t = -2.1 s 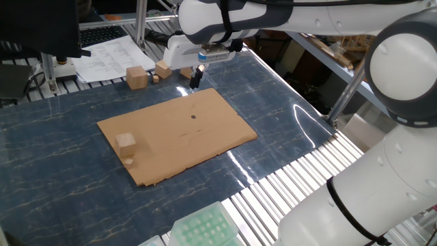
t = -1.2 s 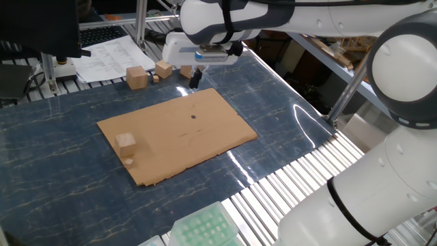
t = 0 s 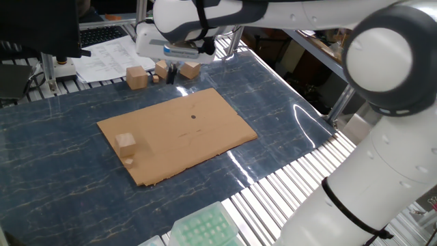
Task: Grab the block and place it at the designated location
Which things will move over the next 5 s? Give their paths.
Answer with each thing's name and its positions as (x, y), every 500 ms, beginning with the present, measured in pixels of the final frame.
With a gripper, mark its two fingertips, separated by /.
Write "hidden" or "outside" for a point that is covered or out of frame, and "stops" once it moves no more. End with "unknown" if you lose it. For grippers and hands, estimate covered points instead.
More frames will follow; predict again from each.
gripper: (168, 82)/(168, 82) (168, 81)/(168, 81) (168, 81)/(168, 81) (166, 82)/(166, 82) (155, 88)/(155, 88) (139, 97)/(139, 97) (133, 107)/(133, 107) (128, 115)/(128, 115) (130, 120)/(130, 120) stops

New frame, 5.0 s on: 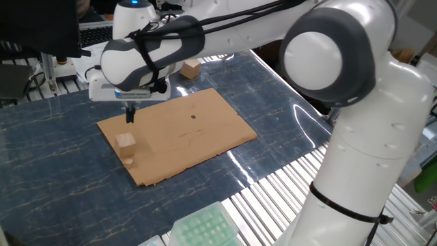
gripper: (130, 122)/(130, 122) (125, 128)/(125, 128) (125, 132)/(125, 132) (125, 134)/(125, 134) (126, 134)/(126, 134) (126, 134)/(126, 134) (126, 134)/(126, 134) (139, 136)/(110, 140) (138, 140)/(109, 144) stops

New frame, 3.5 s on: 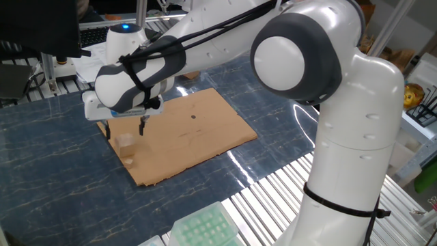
large wooden cube: (126, 145) (125, 145) (125, 145) (125, 145) (124, 145) (124, 145) (124, 146) (125, 143) (130, 137) (134, 132) (140, 129)
gripper: (139, 135)/(111, 139) (138, 139)/(110, 144) (137, 141)/(109, 145) (137, 141)/(109, 146) (137, 141)/(109, 146) (137, 141)/(109, 146) (137, 141)/(109, 146) (131, 142)/(116, 144) (136, 135)/(121, 137) (141, 129)/(126, 131) (147, 126)/(133, 128)

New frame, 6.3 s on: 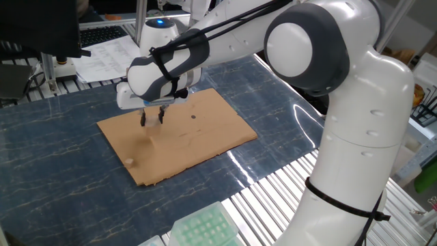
large wooden cube: (152, 126) (152, 125) (153, 124) (159, 120) (170, 115) (182, 111) (190, 110) (193, 110) stops
gripper: (158, 123)/(145, 125) (158, 123)/(145, 125) (159, 124)/(145, 123) (169, 117)/(155, 118) (183, 110)/(170, 111) (190, 107)/(178, 109) (196, 107)/(185, 109) (201, 106)/(191, 109) stops

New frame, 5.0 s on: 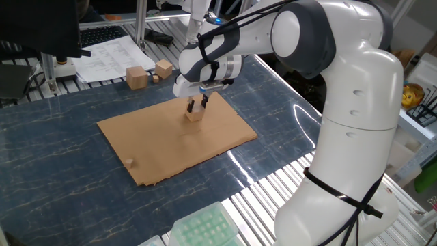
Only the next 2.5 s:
gripper: (201, 109)/(191, 111) (201, 109)/(191, 111) (201, 109)/(191, 111) (207, 105)/(187, 111) (210, 99)/(190, 104) (207, 96)/(185, 100)

